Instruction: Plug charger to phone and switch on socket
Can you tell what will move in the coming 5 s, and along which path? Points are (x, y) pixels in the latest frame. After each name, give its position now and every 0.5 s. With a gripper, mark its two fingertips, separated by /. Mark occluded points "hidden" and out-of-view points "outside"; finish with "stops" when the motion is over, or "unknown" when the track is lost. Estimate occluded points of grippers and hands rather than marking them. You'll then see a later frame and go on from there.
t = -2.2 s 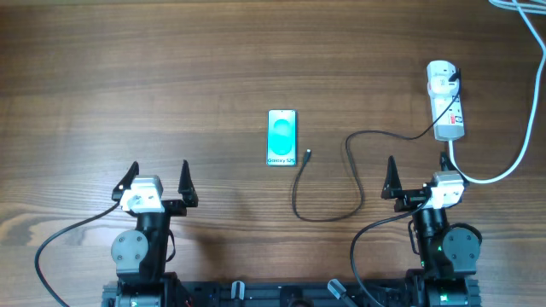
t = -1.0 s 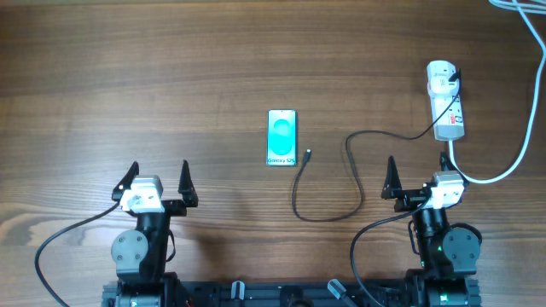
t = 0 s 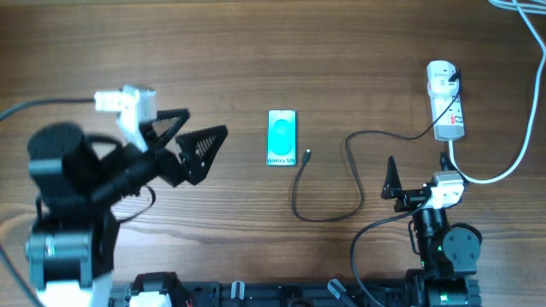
robot's left gripper: (190, 111)/(225, 128) (245, 127)/(291, 121) (264, 129)/(305, 126) (266, 135)/(304, 135) (266, 134)/(305, 133) (267, 133)/(305, 132) (267, 133)/(305, 133) (267, 132)/(305, 131) (266, 132)/(304, 132) (265, 136)/(302, 136) (264, 138)/(301, 138)

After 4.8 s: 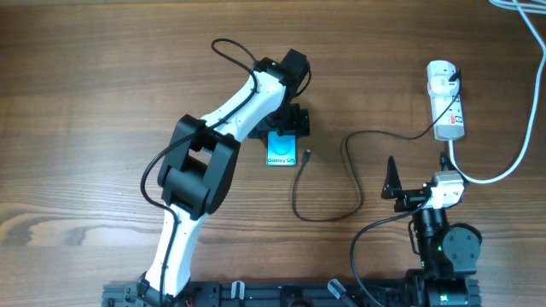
blue Galaxy phone: (282, 137) (282, 137) (282, 137) (282, 137) (282, 137) (283, 139) (278, 138) (273, 136) (283, 116) (283, 88) (282, 82)
robot's left gripper: (263, 138)/(301, 136) (266, 140)/(304, 141) (269, 142)/(306, 144) (267, 141)/(305, 142) (267, 140)/(304, 142) (271, 140)/(300, 141) (269, 140)/(297, 141) (261, 140)/(290, 136) (291, 121)/(307, 99) (281, 95)/(285, 63) (282, 95)/(285, 62)

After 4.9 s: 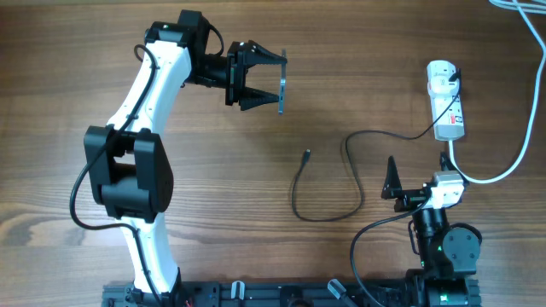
robot's left gripper: (282, 95)/(285, 62) (281, 95)/(285, 63) (270, 89)/(272, 57) (278, 93)/(281, 61) stops
robot's right gripper: (391, 158)/(439, 154) (391, 158)/(439, 154) (391, 158)/(439, 154) (391, 158)/(439, 154) (391, 158)/(439, 154) (391, 158)/(439, 154) (391, 158)/(439, 154) (391, 158)/(439, 154) (391, 158)/(439, 154) (385, 159)/(430, 152) (378, 148)/(409, 145)

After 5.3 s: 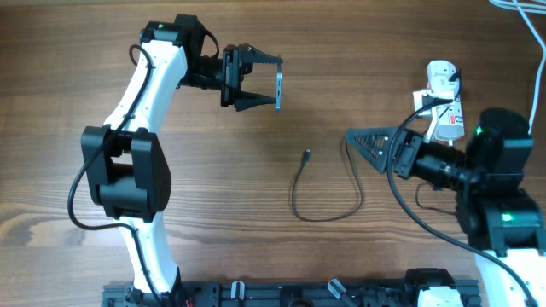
blue Galaxy phone: (279, 84) (279, 83) hidden hidden hidden (280, 79) (277, 75) (273, 68) stops
robot's left gripper: (278, 96)/(281, 63) (278, 96)/(281, 63) (278, 96)/(281, 63) (278, 96)/(281, 63) (277, 96)/(280, 62) (277, 101)/(280, 51) (278, 92)/(280, 52) (278, 88)/(280, 55) (278, 87)/(280, 56) (278, 86)/(280, 58) (278, 78)/(279, 66)
robot's right gripper: (348, 134)/(363, 136) (315, 119)/(360, 117) (252, 92)/(302, 87) (265, 85)/(287, 85) (275, 81)/(280, 81) (290, 74)/(291, 75) (292, 75)/(293, 77) (289, 79)/(289, 81) (286, 77)/(287, 79) (285, 79)/(285, 81) (283, 74)/(283, 75)

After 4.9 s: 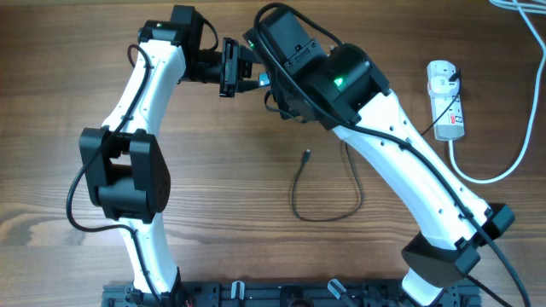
blue Galaxy phone: (270, 67) (273, 66) (273, 65) (239, 78) (204, 90) (183, 98) (185, 95) (209, 86) (258, 73) (192, 93) (178, 98)
black charger cable: (352, 165) (352, 165) (352, 165) (352, 165) (352, 165) (352, 165) (354, 165) (350, 161) (337, 150) stops
robot's left gripper: (278, 81)/(280, 63) (279, 73)/(279, 72) (271, 62)/(271, 61) (187, 89)/(188, 89) (179, 95)/(179, 95) (179, 96)/(179, 95) (179, 96)/(179, 95) (208, 67)/(208, 66) (257, 71)/(258, 71) (182, 88)/(182, 88) (171, 94)/(172, 94)
robot's right gripper: (283, 75)/(283, 77) (278, 62)/(284, 87) (338, 48)/(388, 69) (305, 142)/(340, 147) (296, 169)/(312, 171) (300, 168)/(311, 170) (304, 168)/(305, 168) (286, 147)/(286, 146) (279, 154)/(284, 153) (242, 120)/(277, 119) (249, 132)/(260, 133)

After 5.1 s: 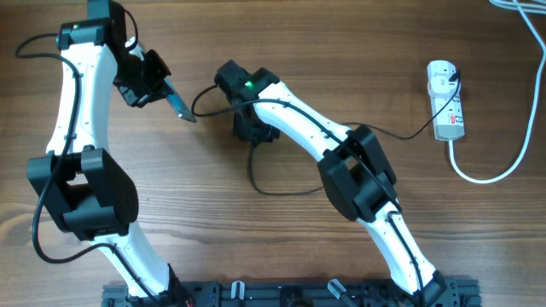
blue Galaxy phone: (177, 99) (177, 99) (178, 98) (206, 45) (220, 34) (226, 35) stops
black charger cable: (337, 150) (337, 150) (338, 150) (338, 148) (335, 141) (332, 135) stops
robot's left gripper: (171, 94)/(172, 94) (171, 94)/(172, 94) (171, 94)/(172, 94) (210, 37)/(211, 37) (227, 35)/(228, 35) stops
robot's right gripper: (251, 136)/(262, 137) (256, 141)/(262, 142) (259, 141)/(259, 141) (249, 130)/(250, 129) (245, 115)/(245, 115) (243, 107)/(244, 106) stops

